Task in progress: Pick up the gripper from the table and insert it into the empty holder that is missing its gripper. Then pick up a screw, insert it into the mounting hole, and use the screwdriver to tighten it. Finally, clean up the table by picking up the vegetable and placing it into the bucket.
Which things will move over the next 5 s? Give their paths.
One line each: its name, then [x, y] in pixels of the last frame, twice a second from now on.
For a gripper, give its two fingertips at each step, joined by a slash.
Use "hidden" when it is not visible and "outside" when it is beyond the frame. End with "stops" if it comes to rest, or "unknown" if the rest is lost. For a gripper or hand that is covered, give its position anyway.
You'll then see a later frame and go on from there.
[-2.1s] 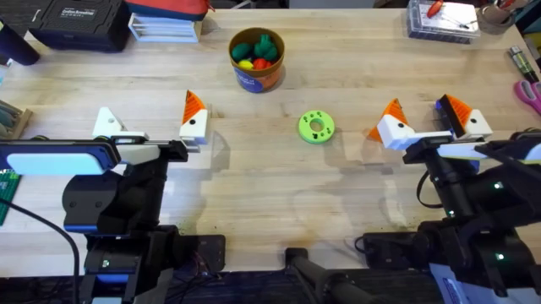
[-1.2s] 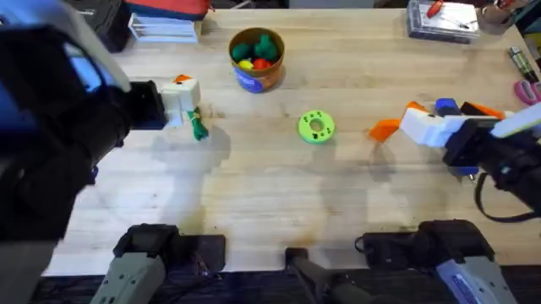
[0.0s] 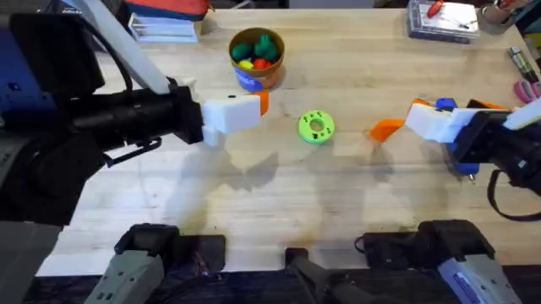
orange gripper finger: [386, 129] [386, 129] [386, 129] [386, 129] [386, 129] [386, 129] [386, 129] [386, 129] [386, 129] [385, 129] [358, 88]
left gripper: [194, 79]/[268, 90] [194, 91]/[267, 115] [194, 102]/[266, 139] [199, 111]/[265, 154] [212, 121]/[270, 176] stops
right gripper: [415, 99]/[469, 100] [415, 99]/[469, 100] [415, 99]/[469, 100] [415, 99]/[469, 100] [415, 99]/[469, 100] [415, 98]/[470, 99] [410, 100]/[460, 99] [383, 123]/[410, 113] [376, 139]/[393, 127] [381, 134]/[388, 129] [358, 85]/[362, 91]

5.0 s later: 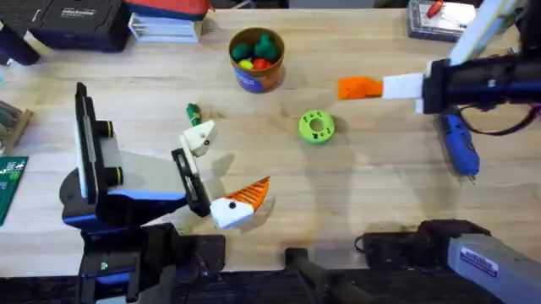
orange gripper finger: [358, 88] [314, 109] [270, 131] [249, 131] [236, 130] [233, 131] [229, 134] [225, 133] [220, 131] [214, 130] [211, 131]
left gripper: [212, 121]/[270, 176] [212, 121]/[270, 176] [212, 121]/[270, 176] [212, 120]/[269, 175] [211, 120]/[268, 174] [211, 120]/[268, 173] [211, 120]/[268, 173] [208, 119]/[267, 169] [205, 118]/[265, 166] stops
right gripper: [358, 85]/[362, 91] [319, 105]/[323, 113] [280, 125]/[284, 135] [257, 124]/[263, 135] [243, 124]/[249, 134] [240, 125]/[246, 135] [236, 128]/[242, 138] [231, 126]/[237, 137] [225, 124]/[231, 135] [218, 123]/[224, 134] [213, 124]/[219, 135]

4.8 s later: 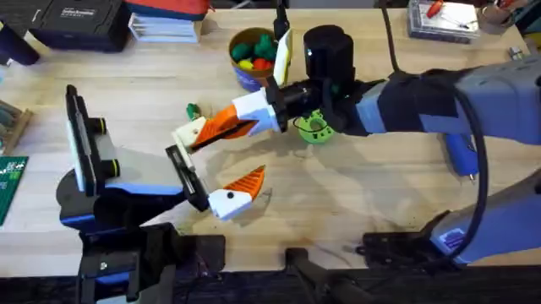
left gripper: [205, 117]/[265, 165] [203, 117]/[263, 162] [202, 117]/[263, 161] [210, 119]/[264, 164] [243, 130]/[268, 173] stops
right gripper: [214, 125]/[220, 135] [211, 124]/[217, 134] [211, 123]/[216, 133] [208, 120]/[219, 132] [206, 111]/[228, 125] [227, 94]/[245, 110] [269, 115]/[289, 117] [304, 132]/[324, 125] [309, 139]/[325, 131] [309, 140]/[324, 132] [312, 138]/[319, 133]

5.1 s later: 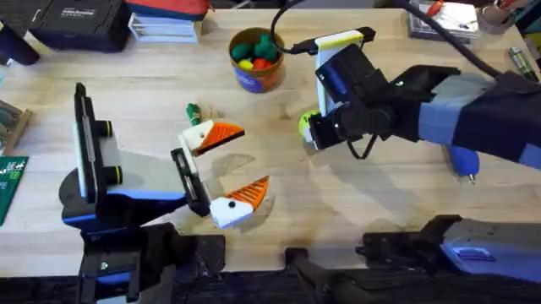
right gripper: [313, 138]/[318, 134] [307, 117]/[312, 114] [240, 101]/[245, 97] [225, 112]/[230, 109] [210, 123]/[216, 120] [199, 133]/[204, 129] [200, 133]/[205, 130] [201, 134]/[206, 131] stops

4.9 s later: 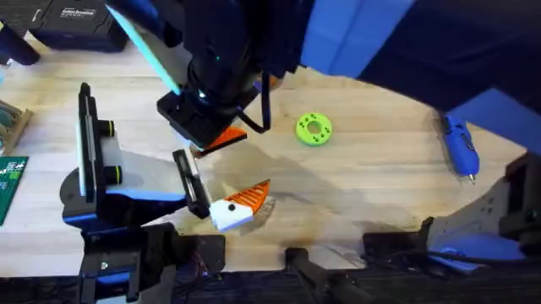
right gripper: [201, 139]/[206, 135] [197, 138]/[208, 130] [190, 127]/[207, 116] [209, 121]/[227, 109] [208, 124]/[226, 109] [188, 131]/[209, 111] [185, 133]/[204, 113] [186, 134]/[201, 116] [188, 137]/[203, 120] [216, 148]/[230, 125] [284, 172]/[294, 133]

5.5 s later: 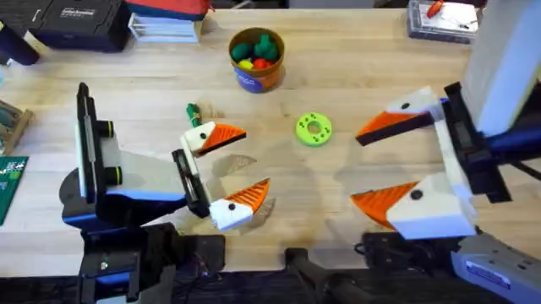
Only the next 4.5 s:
orange gripper finger: [220, 138] [220, 138] [222, 142] [227, 150] [232, 158] stops
small black screw: [203, 136] [203, 136] [205, 141] [209, 150] [212, 159] stops
blue electric screwdriver: [458, 139] hidden hidden hidden [458, 139] [458, 139] [455, 140] [451, 140] [483, 98] [496, 93]
left gripper: [246, 133]/[270, 177] [246, 133]/[270, 177] [248, 138]/[268, 172] [252, 145]/[263, 163] [256, 152]/[258, 155] stops
right gripper: [351, 196]/[358, 140] [350, 194]/[355, 135] [368, 169]/[381, 124] [400, 129]/[427, 109] [431, 89]/[473, 95] [431, 116]/[473, 112] [430, 128]/[465, 123] [434, 126]/[462, 125] [473, 79]/[501, 83] [489, 68]/[526, 77]

